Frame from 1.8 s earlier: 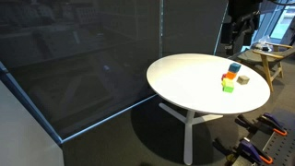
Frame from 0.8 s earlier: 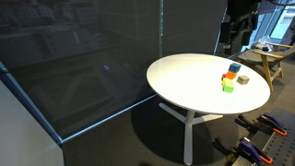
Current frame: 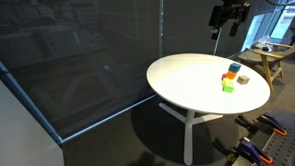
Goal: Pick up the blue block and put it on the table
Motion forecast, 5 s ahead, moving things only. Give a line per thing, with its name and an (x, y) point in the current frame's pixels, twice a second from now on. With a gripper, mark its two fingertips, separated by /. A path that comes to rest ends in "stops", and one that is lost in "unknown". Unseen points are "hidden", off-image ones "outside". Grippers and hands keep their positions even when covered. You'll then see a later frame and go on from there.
gripper: (232, 37)/(215, 40) (229, 31)/(212, 32) (230, 29)/(213, 29) (234, 29)/(217, 29) (241, 30)/(224, 30) (245, 33)/(228, 32) (246, 38)/(230, 37) (245, 43)/(229, 43) stops

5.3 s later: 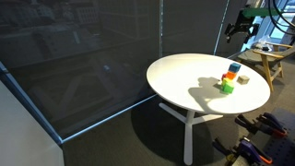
gripper: (245, 44)/(229, 44) (248, 42)/(232, 43) (249, 41)/(234, 42) (249, 42)/(235, 43) (249, 45)/(236, 47) (249, 48)/(236, 50) (249, 50)/(236, 51) (249, 50)/(236, 51) (249, 50)/(236, 52) (249, 52)/(236, 54) (250, 55)/(237, 56)

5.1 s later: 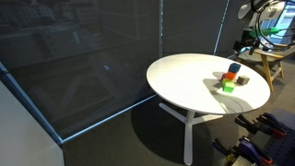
gripper: (250, 55)/(237, 57) (249, 57)/(236, 59) (249, 59)/(236, 61) (248, 61)/(235, 63) (247, 60)/(235, 63) (246, 62)/(234, 64) (246, 62)/(234, 65) stops

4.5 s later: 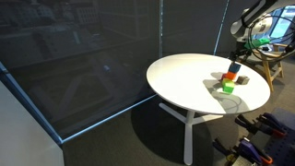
blue block: (235, 68) (235, 68) (235, 68) (237, 68) (236, 65) (235, 60) (232, 58) (228, 59) (225, 62) (223, 68) (222, 71)
gripper: (244, 62)/(233, 65) (245, 64)/(234, 66) (243, 65)/(235, 67) (241, 66)/(238, 67) (240, 63)/(239, 64) (239, 58)/(238, 58) (236, 55)/(234, 56) (232, 56)/(230, 56) (229, 60)/(228, 60) (227, 66)/(226, 66) (225, 69)/(224, 70)

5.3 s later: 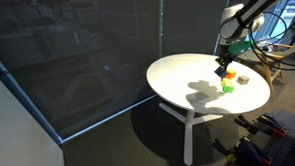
blue block: (221, 72) (221, 72) (221, 72) (219, 74) (217, 75) (216, 78) (215, 80) (215, 84) (218, 96) stops
gripper: (225, 70)/(224, 70) (225, 70)/(224, 71) (225, 70)/(224, 71) (224, 71)/(223, 71) (221, 72)/(220, 73) (219, 75)/(218, 76) (218, 77)/(217, 78) (218, 78)/(217, 79) (221, 76)/(214, 80) (222, 74)/(213, 80) (222, 73)/(212, 78)

